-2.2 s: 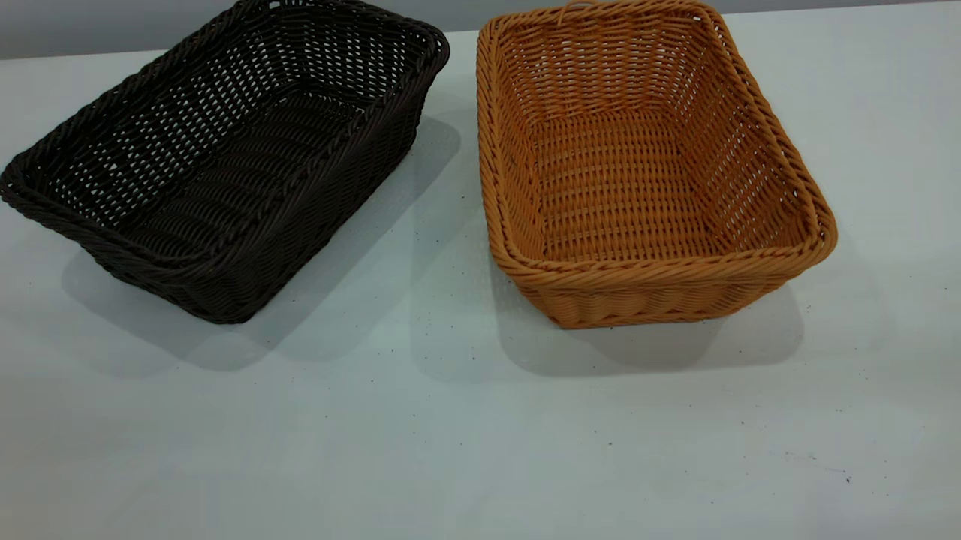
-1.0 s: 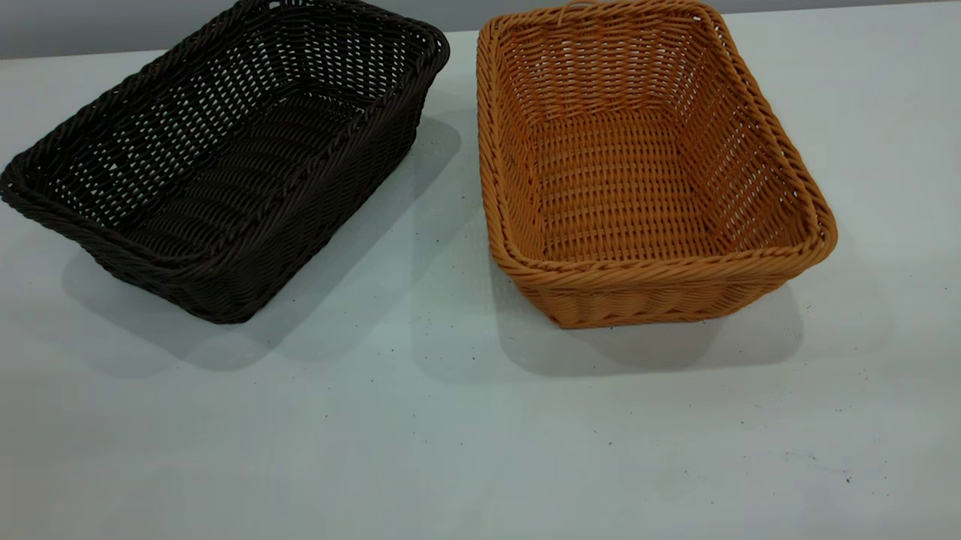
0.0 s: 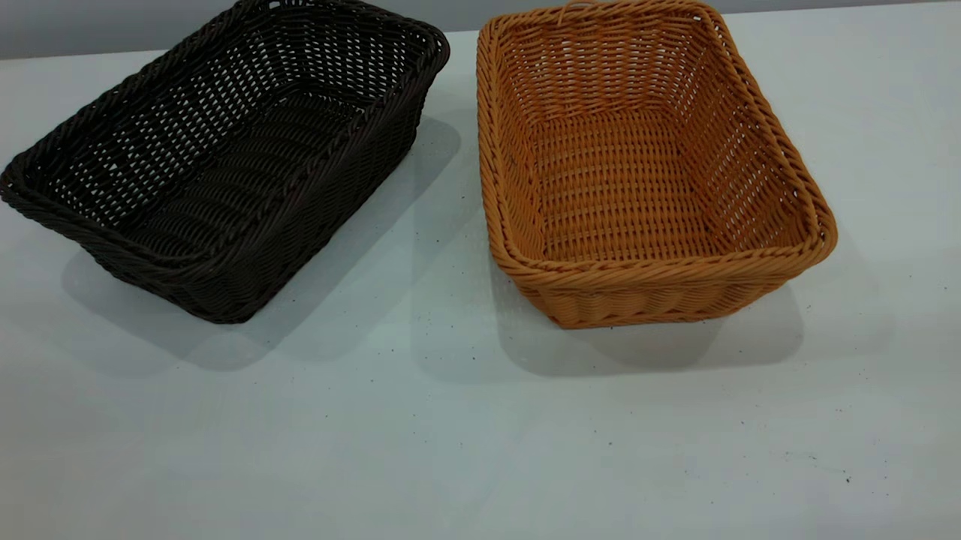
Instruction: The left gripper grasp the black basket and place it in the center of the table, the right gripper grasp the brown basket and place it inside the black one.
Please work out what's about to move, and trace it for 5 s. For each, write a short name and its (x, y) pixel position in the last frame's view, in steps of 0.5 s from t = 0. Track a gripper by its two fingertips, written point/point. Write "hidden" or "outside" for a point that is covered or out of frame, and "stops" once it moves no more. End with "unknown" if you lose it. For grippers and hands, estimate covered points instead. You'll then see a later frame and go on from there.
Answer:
right gripper: outside outside outside outside outside (814, 52)/(842, 184) (680, 199)/(712, 309) (648, 208)/(679, 305) (645, 223)/(673, 314) (594, 219)/(622, 304) (603, 233)/(630, 315)

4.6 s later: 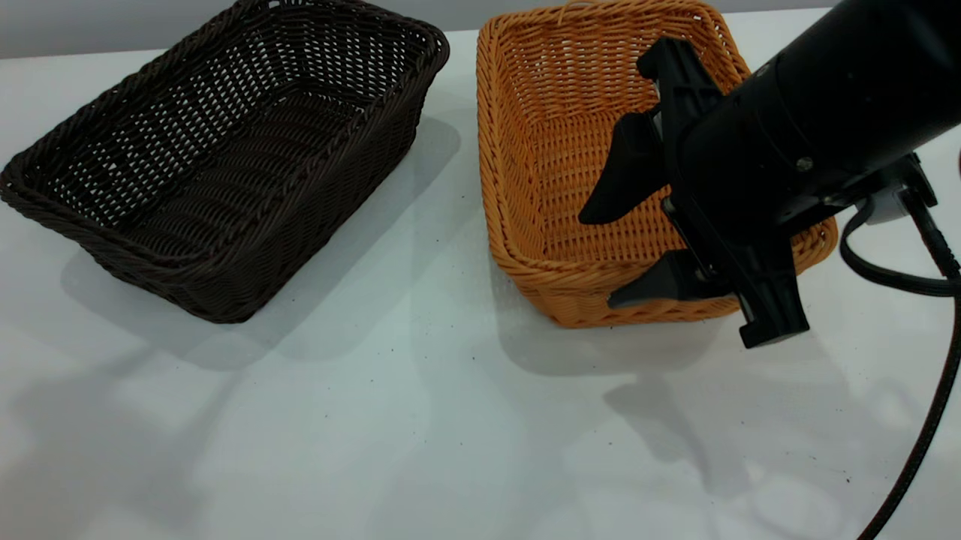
brown wicker basket: (641, 165) (641, 165) (641, 166) (641, 168) (632, 170) (660, 129) (654, 99) (653, 72) (703, 35) (726, 18) (751, 6)
right gripper: (581, 218)/(610, 301) (608, 237)/(635, 319) (631, 254)/(653, 330) (640, 262)/(645, 326) (646, 265)/(642, 319) (675, 218)/(668, 269) (686, 182)/(679, 232) (716, 149)/(711, 197) (790, 110)/(785, 156) outside outside

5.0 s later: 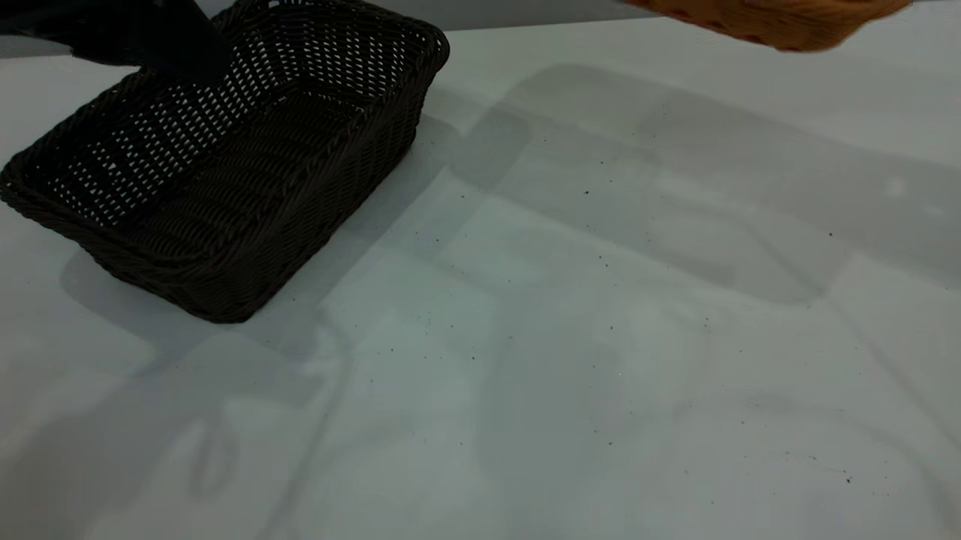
black wicker basket: (233, 158) (233, 158) (233, 158) (244, 157) (283, 157) (345, 176) (438, 230) (471, 249) (468, 252) stops
brown wicker basket: (751, 6) (765, 5) (779, 4) (789, 3) (787, 3) (785, 3) hidden hidden hidden hidden hidden
left gripper: outside outside outside (341, 143)/(367, 205) (350, 198)/(375, 250) (377, 259)/(399, 306) (426, 310)/(443, 361) (441, 323)/(455, 374) (438, 323)/(454, 386) (449, 244)/(467, 348) outside

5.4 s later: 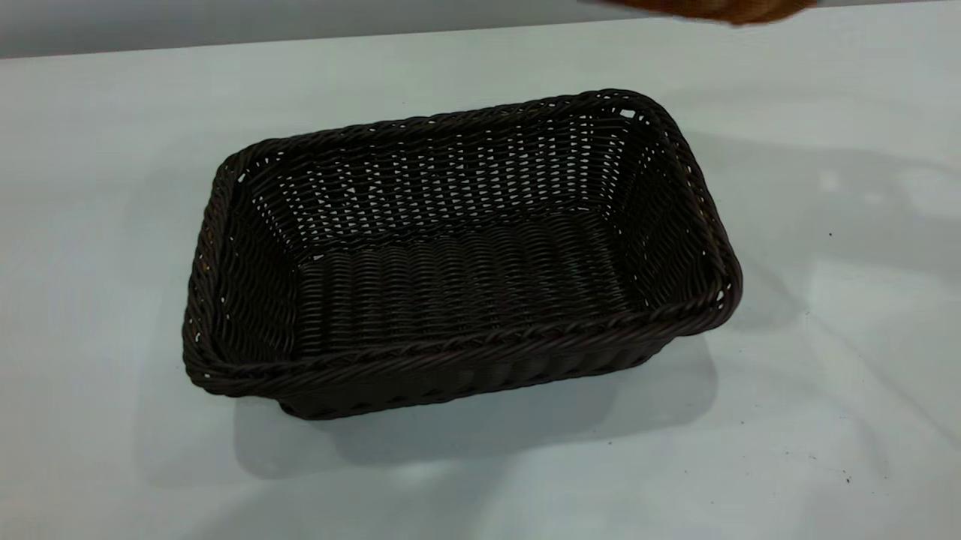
brown wicker basket: (706, 3) (601, 45) (497, 87) (417, 130) (431, 175) (426, 186) (422, 187) (442, 201) stops
right gripper: outside outside outside (669, 118)/(716, 99) (660, 162)/(706, 141) (653, 183)/(700, 162) (647, 185)/(695, 164) (626, 179)/(724, 170) (611, 148)/(729, 155) (619, 59)/(721, 78) outside

